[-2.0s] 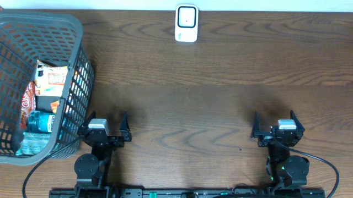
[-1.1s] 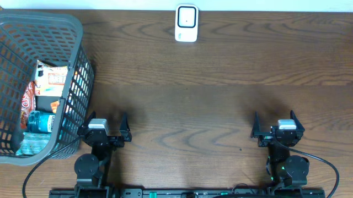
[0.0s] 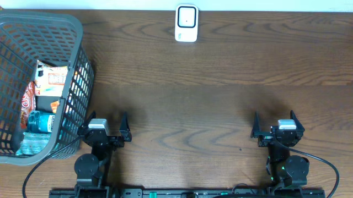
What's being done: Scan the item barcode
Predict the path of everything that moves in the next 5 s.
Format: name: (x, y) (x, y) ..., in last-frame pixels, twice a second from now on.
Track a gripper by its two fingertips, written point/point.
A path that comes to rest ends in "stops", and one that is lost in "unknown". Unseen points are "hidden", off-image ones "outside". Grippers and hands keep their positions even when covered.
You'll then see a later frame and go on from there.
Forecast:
robot's left gripper: (96, 112)/(125, 113) (96, 112)/(125, 113) (96, 112)/(125, 113) (96, 112)/(125, 113) (103, 111)/(131, 115) (114, 104)/(141, 117) (124, 89)/(149, 99) (53, 59)/(82, 38) (14, 97)/(28, 69) (39, 131)/(51, 107) (44, 138)/(55, 113)

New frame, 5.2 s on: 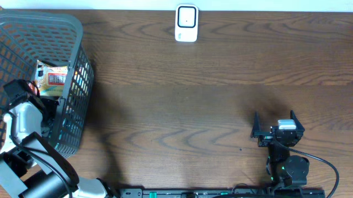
blue mouthwash bottle: (47, 123) (47, 124) (47, 125) (47, 123) (40, 112) (58, 83) (136, 83) (172, 105) (174, 111) stops
red snack bar: (28, 105) (29, 105) (30, 106) (31, 107) (34, 109) hidden (34, 109) stops
robot's left gripper: (43, 137)/(54, 112) (45, 130)/(53, 109) (46, 132)/(52, 116) (46, 135)/(53, 118) (20, 117)/(25, 96) (37, 85)/(36, 68) (130, 77)/(141, 65) (166, 101)/(182, 97) (161, 105)/(181, 101) (112, 58)/(146, 49) (19, 100)/(39, 69)

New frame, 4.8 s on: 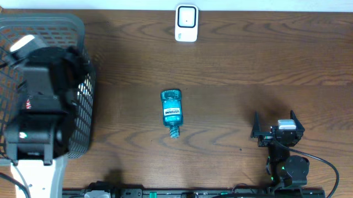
small orange tissue pack: hidden (57, 102) (58, 102) (59, 103) (60, 103) (81, 83) (112, 67) (186, 75) hidden (202, 112) (202, 112)
robot's left gripper: (40, 75)/(70, 51) (30, 110)/(41, 81) (54, 119)/(64, 95) (59, 120)/(67, 99) (63, 112)/(64, 109) (30, 79)/(31, 76) (126, 65)/(128, 64) (194, 86)/(197, 86) (200, 112)/(204, 112) (190, 112)/(211, 110) (183, 112)/(207, 111)

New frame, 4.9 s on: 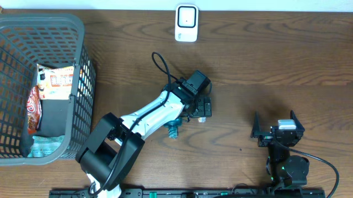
light teal wipes packet: (47, 146) (47, 146) hidden (47, 146) (47, 146) (47, 145) (48, 142) (57, 128) (101, 87) (150, 72) (185, 94)
robot's left gripper: (183, 112)/(207, 111) (185, 98)/(211, 99) (80, 67)/(114, 55) (20, 125)/(36, 94) (37, 149)/(50, 124) (43, 155)/(54, 130) (49, 146)/(51, 142) (37, 121)/(37, 118) (63, 59)/(65, 57) (161, 70)/(164, 69) (183, 97)/(186, 97)

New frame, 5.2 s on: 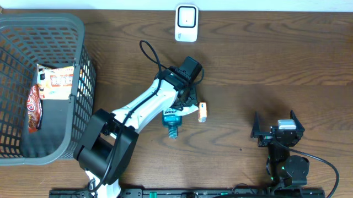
small orange tissue pack: (202, 112) (207, 112) (207, 112) (207, 112) (207, 112) (207, 112) (207, 112) (207, 112) (211, 112) (221, 114) (227, 115)
light teal wipes packet: (187, 100) (190, 102) (190, 102) (191, 103) (191, 103) (191, 103) (191, 104) (191, 104) (195, 109) (200, 113) (200, 113)
robot's left gripper: (184, 101)/(187, 101) (180, 100)/(194, 98) (190, 94)/(191, 94) (190, 99)/(191, 99) (192, 88)/(193, 88) (189, 104)/(190, 104) (189, 103)/(190, 102) (194, 98)/(194, 98) (199, 113)/(200, 113) (170, 59)/(201, 59) (48, 50)/(79, 29)

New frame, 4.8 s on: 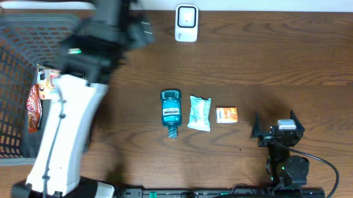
pale yellow snack bag: (58, 82) (58, 82) (58, 82) (58, 82) (57, 82) (39, 73) (110, 58) (181, 69) (210, 80) (225, 87) (225, 87)
red snack bar: (34, 108) (34, 108) hidden (34, 108) (34, 108) (35, 100) (31, 106) stops
robot's left gripper: (97, 36)/(130, 23) (21, 85)/(41, 57) (53, 91)/(54, 64) (67, 98)/(66, 75) (66, 91)/(66, 90) (32, 79)/(32, 78) (105, 61)/(105, 60) (182, 74)/(183, 73) (212, 78)/(213, 78) (218, 93)/(229, 87) (196, 63)/(225, 58)

